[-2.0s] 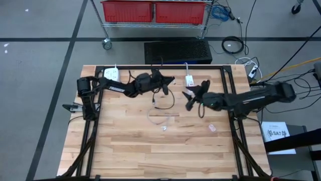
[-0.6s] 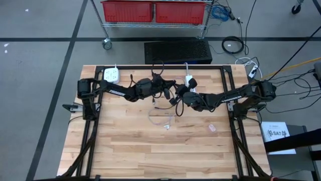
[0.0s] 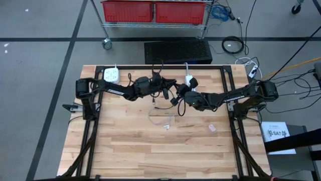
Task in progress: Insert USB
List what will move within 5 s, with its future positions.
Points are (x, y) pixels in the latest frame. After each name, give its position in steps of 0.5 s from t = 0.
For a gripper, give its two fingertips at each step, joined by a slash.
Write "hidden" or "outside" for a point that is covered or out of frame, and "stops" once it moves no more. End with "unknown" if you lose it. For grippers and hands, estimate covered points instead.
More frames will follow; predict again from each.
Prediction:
pale pink USB cable: (165, 107) (166, 108) (170, 108) (174, 107) (178, 107) (175, 105) (173, 103) stops
white power strip with red switch: (190, 85) (190, 85) (188, 85) (186, 85) (184, 84) (178, 83) (174, 81) stops
robot's left gripper: (176, 80)/(176, 81) (172, 75)/(172, 77) (160, 84)/(160, 85) (160, 85)/(160, 87) (159, 86)/(159, 87) (159, 87)/(159, 89) stops
robot's right gripper: (174, 84)/(174, 84) (177, 82)/(177, 82) (186, 89)/(186, 89) (199, 83)/(199, 83) (188, 83)/(188, 83) (173, 85)/(173, 85) (173, 79)/(173, 79) (171, 77)/(171, 77) (171, 77)/(171, 77) (171, 80)/(171, 80) (171, 81)/(171, 81)

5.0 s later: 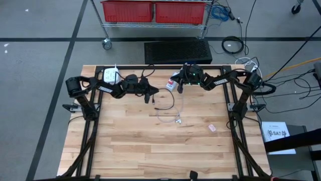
white power strip with red switch: (173, 82) (173, 82) (172, 82) (172, 82) (173, 82) (175, 82) (177, 81) (179, 79) (181, 77) (181, 77) (188, 75)
robot's left gripper: (159, 89)/(159, 91) (159, 89)/(159, 91) (159, 89)/(159, 91) (159, 89)/(159, 91) (159, 89)/(159, 91) (159, 89)/(159, 91) (159, 89)/(159, 90) (158, 87)/(158, 88) (157, 87)/(157, 89) (146, 79)/(147, 80) (142, 80)/(143, 81)
robot's right gripper: (171, 81)/(171, 81) (170, 79)/(171, 79) (170, 79)/(170, 79) (170, 80)/(171, 78) (170, 80)/(171, 78) (173, 80)/(175, 76) (176, 87)/(178, 83) (172, 92)/(173, 90) (183, 89)/(184, 88) (178, 90)/(179, 89) (183, 85)/(184, 84)

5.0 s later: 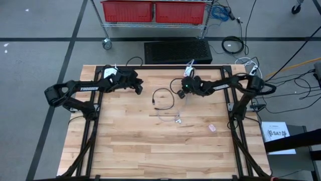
small pink USB drive: (212, 128) (212, 128) hidden hidden hidden hidden (171, 99) (169, 99) (167, 99) (166, 99) (166, 96)
robot's left gripper: (142, 80)/(143, 81) (145, 84)/(145, 85) (149, 93)/(150, 93) (151, 97)/(151, 100) (150, 96)/(151, 100) (154, 96)/(154, 100) (155, 96)/(155, 101) (158, 93)/(158, 98) (161, 92)/(163, 101) (162, 95)/(163, 104) (162, 91)/(163, 100)
robot's right gripper: (183, 85)/(184, 84) (194, 91)/(195, 90) (207, 123)/(211, 119) (210, 129)/(215, 124) (206, 133)/(209, 129) (192, 125)/(193, 122) (171, 104)/(172, 101) (169, 96)/(169, 95) stops

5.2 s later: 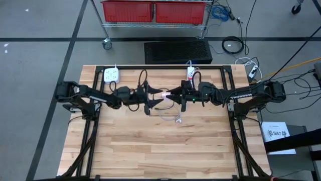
small pink USB drive: (166, 95) (166, 94) (166, 94) (158, 88) (147, 80) hidden hidden hidden hidden hidden hidden
square white power hub: (111, 76) (111, 76) (111, 76) (111, 76) (111, 76) (111, 76) (111, 76) (111, 76) (111, 76) (111, 76) (121, 82)
robot's left gripper: (163, 91)/(163, 100) (167, 92)/(167, 100) (170, 96)/(170, 100) (164, 90)/(164, 94) (134, 73)/(136, 76) (115, 71)/(118, 73) (113, 77)/(117, 78) (111, 77)/(115, 77) (111, 77)/(115, 77) (112, 78)/(116, 79) (123, 86)/(126, 87)
robot's right gripper: (167, 95)/(167, 93) (167, 95)/(167, 92) (167, 95)/(167, 92) (171, 91)/(172, 85) (175, 89)/(176, 85) (175, 88)/(175, 88) (175, 88)/(175, 88) (175, 89)/(175, 89) (175, 89)/(175, 89) (175, 90)/(175, 90) (176, 91)/(176, 91)

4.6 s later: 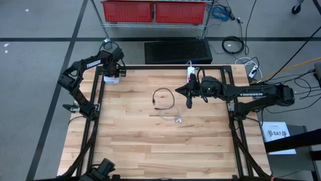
square white power hub: (111, 76) (123, 83) (124, 83) (125, 82) stops
robot's left gripper: (113, 79)/(116, 79) (123, 87)/(127, 88) (124, 88)/(129, 90) (124, 80)/(129, 83) (124, 76)/(129, 79) (124, 79)/(129, 82) (125, 80)/(125, 80) (124, 80)/(124, 80) (125, 81)/(125, 81) (129, 77)/(129, 77) (143, 74)/(144, 74)
robot's right gripper: (175, 90)/(175, 90) (176, 91)/(176, 91) (176, 92)/(176, 92) (176, 92)/(176, 92) (176, 93)/(176, 93) (176, 93)/(176, 93) (176, 93)/(176, 93) (176, 93)/(176, 93) (176, 93)/(176, 93) (174, 98)/(174, 97) (167, 102)/(168, 100)

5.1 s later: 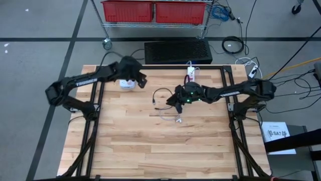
black USB cable: (164, 99) (164, 99) (164, 99) (162, 99) (161, 100) (162, 100) (161, 98) (160, 95) stops
robot's left gripper: (145, 75)/(145, 75) (143, 91)/(143, 91) (137, 96)/(137, 97) (143, 100)/(145, 101) (145, 97)/(148, 98) (148, 97)/(150, 98) (149, 96)/(149, 96) (144, 79)/(145, 79) (141, 78)/(141, 78) (139, 84)/(139, 84) (139, 87)/(139, 87)
robot's right gripper: (166, 103)/(167, 101) (158, 102)/(159, 100) (152, 102)/(152, 101) (155, 106)/(155, 105) (163, 99)/(163, 97) (167, 96)/(167, 94) (168, 96)/(169, 95) (165, 91)/(165, 89) (157, 94)/(158, 93) (159, 85)/(160, 82) (163, 87)/(165, 84)

